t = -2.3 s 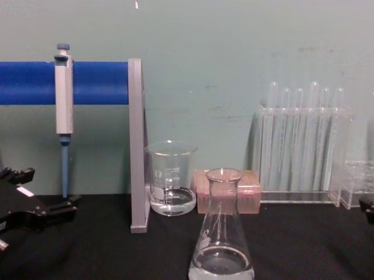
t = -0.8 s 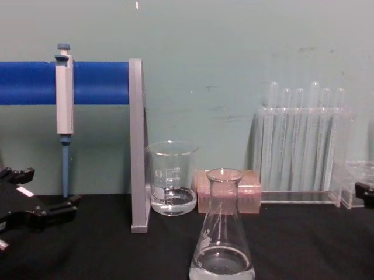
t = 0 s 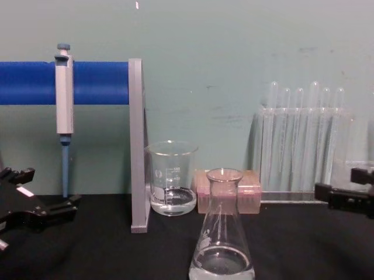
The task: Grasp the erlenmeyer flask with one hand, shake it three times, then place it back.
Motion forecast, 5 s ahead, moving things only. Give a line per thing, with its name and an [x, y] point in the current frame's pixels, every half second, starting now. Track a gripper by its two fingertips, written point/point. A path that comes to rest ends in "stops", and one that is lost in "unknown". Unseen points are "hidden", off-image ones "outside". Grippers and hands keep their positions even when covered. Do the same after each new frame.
glass erlenmeyer flask: [222, 232] [222, 232] [222, 232] [222, 232] [222, 232] [222, 232] [222, 232] [223, 224] [225, 209] [229, 182] [233, 147]
robot's right gripper: [318, 189]/[353, 173] [279, 196]/[312, 178] [243, 203]/[276, 182] [217, 203]/[250, 181] [199, 202]/[233, 179] [192, 200]/[226, 177] [194, 198]/[224, 178] [202, 193]/[217, 183] [204, 181]/[220, 172] [212, 130]/[229, 123] [217, 95]/[234, 88]

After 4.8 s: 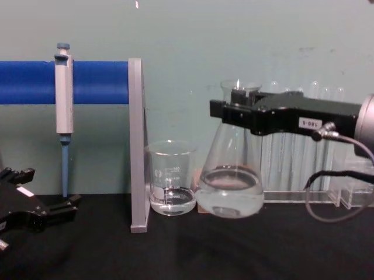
glass erlenmeyer flask: [233, 153] [233, 142] [226, 147] [196, 162] [171, 192] [180, 192] [209, 171] [237, 149] [265, 142] [273, 145] [261, 145]
robot's right gripper: [216, 103]/[233, 96] [218, 92]/[236, 85] [212, 96]/[229, 89] [174, 105]/[190, 95] [142, 125]/[155, 109] [133, 141]/[144, 121] [169, 103]/[186, 93] [217, 92]/[236, 86] [255, 97]/[275, 93] [263, 101]/[283, 97] [250, 99]/[270, 95]

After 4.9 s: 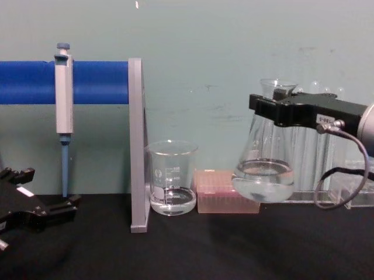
glass erlenmeyer flask: [268, 144] [235, 150] [205, 158] [186, 172] [179, 186] [183, 184] [204, 160] [229, 146] [263, 147] [278, 148] [274, 149]
robot's right gripper: [255, 99]/[274, 95] [223, 100]/[241, 94] [182, 104]/[198, 94] [158, 115]/[172, 101] [151, 129]/[163, 111] [147, 131]/[160, 113] [168, 108]/[183, 96] [219, 88]/[238, 83] [255, 98]/[275, 94] [268, 105]/[288, 102] [261, 105]/[281, 101]

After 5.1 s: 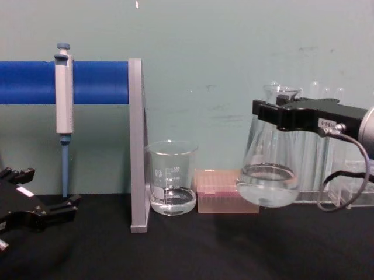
glass erlenmeyer flask: [272, 149] [247, 150] [221, 160] [215, 170] [210, 183] [210, 204] [212, 222] [214, 228] [216, 233] stops
robot's right gripper: [258, 105]/[278, 101] [232, 104]/[251, 98] [201, 110]/[217, 101] [188, 122]/[203, 111] [189, 132]/[204, 121] [189, 159]/[204, 147] [191, 183]/[205, 171] [193, 193]/[207, 181] [194, 197]/[208, 185] [194, 198]/[209, 185] [186, 206]/[216, 181]

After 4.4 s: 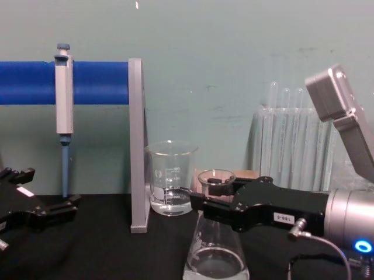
robot's right gripper: [194, 197]/[209, 185] [187, 205]/[214, 182] [185, 207]/[217, 180] [201, 210]/[231, 182] [235, 208]/[263, 180] [254, 161]/[286, 141] [276, 146]/[316, 135] [275, 192]/[314, 179] [277, 219]/[316, 205] stops

